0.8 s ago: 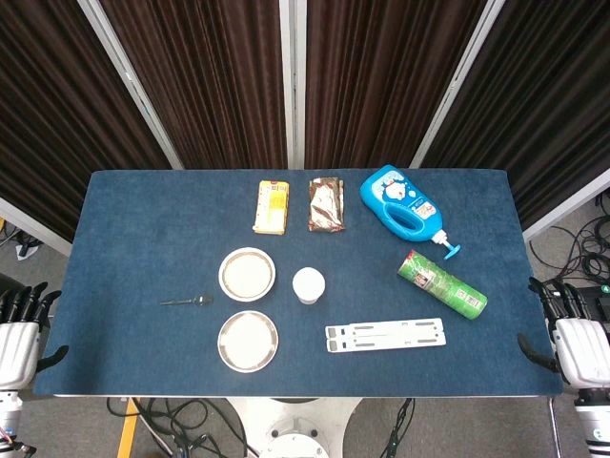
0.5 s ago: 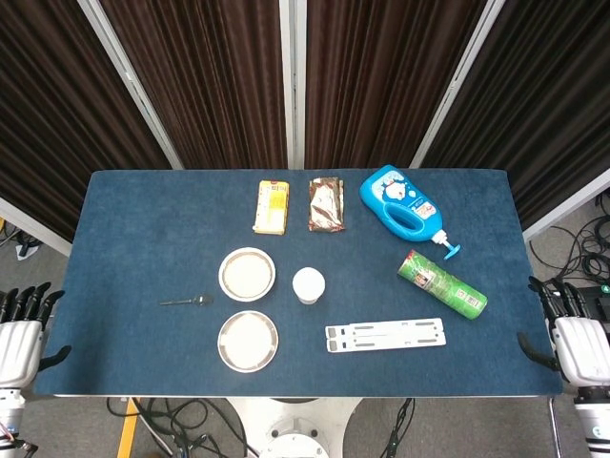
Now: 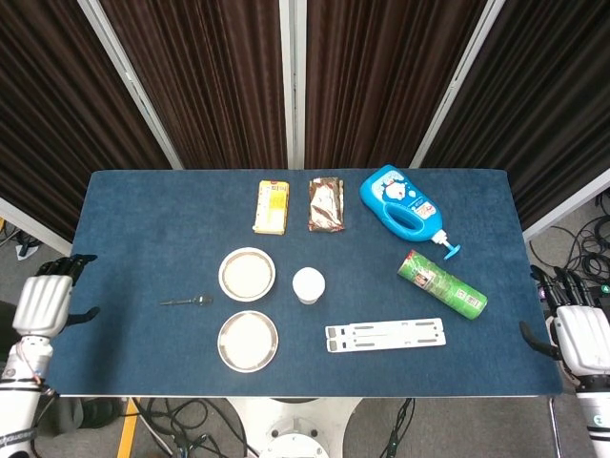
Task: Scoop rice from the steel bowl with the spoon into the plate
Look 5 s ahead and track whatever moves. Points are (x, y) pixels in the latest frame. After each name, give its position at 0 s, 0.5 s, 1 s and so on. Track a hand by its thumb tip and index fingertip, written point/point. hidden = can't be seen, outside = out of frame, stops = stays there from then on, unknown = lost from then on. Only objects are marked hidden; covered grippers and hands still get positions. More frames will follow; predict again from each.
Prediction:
clear plastic spoon: (190, 302) (190, 302) (190, 302) (190, 302) (190, 301) (189, 300) (188, 298) (186, 287) (196, 269) (217, 263) (227, 269)
left robot hand: (98, 309)/(96, 257) (150, 300)/(152, 268) (170, 305)/(171, 284) (173, 307)/(174, 290) (176, 307)/(177, 294) (176, 306)/(177, 295) (175, 304)/(176, 294) (174, 292)/(176, 282) (183, 271)/(187, 262) (206, 264)/(211, 255) (219, 271)/(224, 261)
right robot hand: (521, 323)/(531, 266) (527, 322)/(539, 266) (528, 323)/(539, 267) (530, 325)/(541, 268) (531, 325)/(543, 269) (532, 326)/(544, 270) (533, 326)/(547, 271) (538, 323)/(552, 267) (544, 316)/(557, 259) (546, 317)/(560, 260) (550, 319)/(565, 262)

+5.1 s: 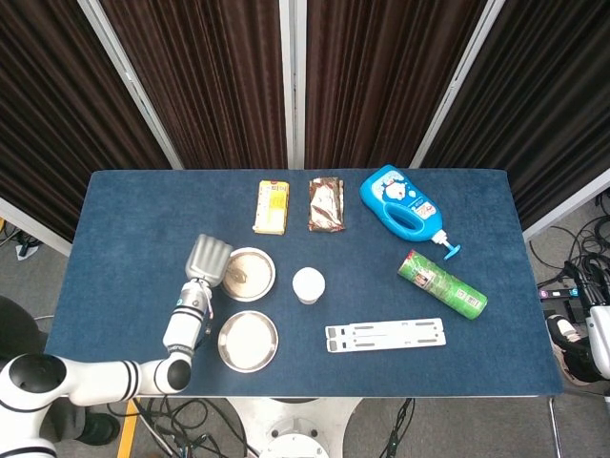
clear plastic spoon: (228, 270) (232, 267) (230, 270) (250, 261) (273, 266) (291, 270) (299, 271) (293, 272) (273, 278) (250, 309) (239, 337)
left robot hand: (220, 272)/(226, 262) (217, 269)/(222, 261) (213, 275)/(216, 264) (234, 264)/(239, 253) (262, 268)/(268, 258) (286, 270)/(293, 261) (295, 266)/(307, 255) (287, 267)/(300, 255) (258, 274)/(268, 261) (235, 306)/(245, 293) (232, 336)/(241, 322)

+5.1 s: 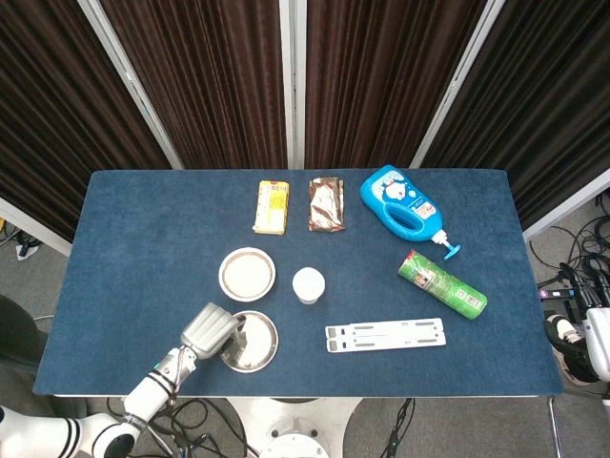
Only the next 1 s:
left robot hand: (234, 339)/(243, 323) (176, 311)/(181, 268) (78, 323)/(69, 277)
right robot hand: (546, 322)/(560, 264) (542, 322)/(555, 265) (523, 324)/(533, 268)

